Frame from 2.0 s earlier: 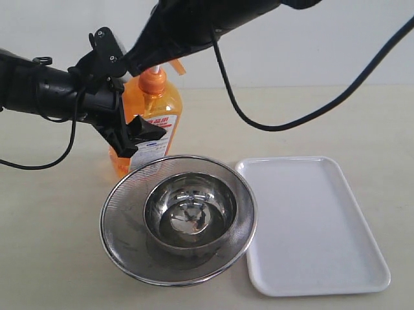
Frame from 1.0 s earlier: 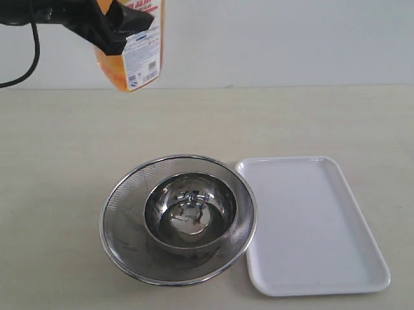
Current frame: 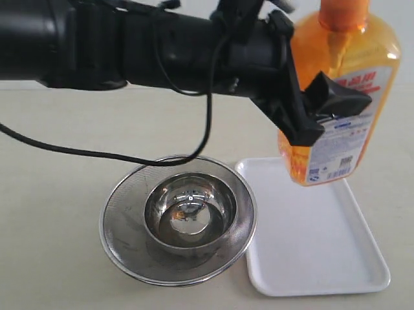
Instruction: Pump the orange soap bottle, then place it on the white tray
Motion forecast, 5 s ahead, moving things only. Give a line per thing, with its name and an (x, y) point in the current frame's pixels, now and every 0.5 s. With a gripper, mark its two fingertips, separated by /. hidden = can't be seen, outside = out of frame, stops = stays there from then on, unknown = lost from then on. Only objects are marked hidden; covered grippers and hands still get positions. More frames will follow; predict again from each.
orange soap pump bottle: (337, 92) (336, 142) (323, 137) (349, 132) (345, 146) (340, 161) (338, 171) (338, 170) (335, 170) stops
robot's left gripper: (327, 50)/(360, 94) (329, 112)/(358, 149) (309, 107)/(347, 141) (326, 101)/(380, 127) (300, 124)/(352, 142) (315, 127)/(370, 148) (312, 136)/(368, 155) (312, 136)/(368, 155) (312, 137)/(367, 155) (305, 141)/(359, 160) (300, 137)/(364, 161)

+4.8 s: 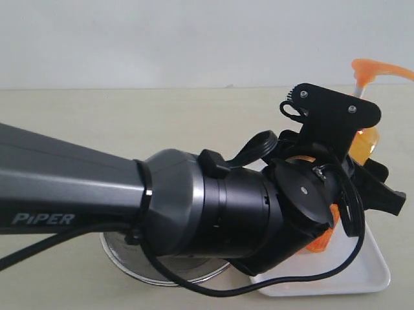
orange soap pump bottle: (336, 172) (329, 169) stops
robot's left gripper: (310, 145)/(363, 166) (297, 127)/(363, 154) (304, 101)/(389, 134) (298, 74)/(389, 117) (242, 72)/(251, 74) (227, 74)/(230, 77) (240, 132)/(242, 134) (264, 139)/(265, 142) (267, 147)/(269, 149) (278, 148)/(279, 150) (283, 150)/(284, 153)
robot's right gripper: outside outside outside outside outside outside outside outside outside (406, 161)/(406, 161) (398, 162)/(398, 162)

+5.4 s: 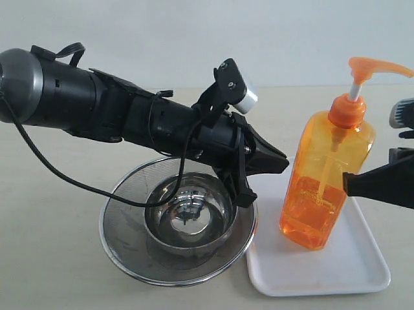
robot's left gripper: (282, 160)/(284, 163) (285, 166)/(286, 169) (283, 165)/(284, 168) (297, 176)/(298, 178) (298, 190)/(299, 193) (248, 126)/(250, 129) (230, 68)/(232, 70) stops
robot's right gripper: (395, 153)/(395, 153) (372, 147)/(372, 147) (370, 150)/(370, 150) (373, 151)/(373, 151) (381, 147)/(381, 147) outside outside outside outside outside outside

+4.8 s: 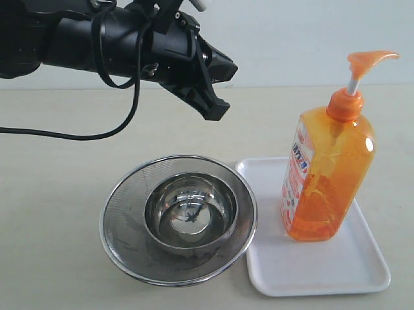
robot's left gripper: (230, 68)/(232, 70) (230, 68)/(232, 70) (230, 68)/(232, 70) (230, 68)/(232, 70) (230, 67)/(232, 70) (230, 67)/(232, 70) (229, 67)/(231, 69) (229, 67)/(231, 69) (227, 64)/(229, 66) (197, 1)/(200, 3) outside

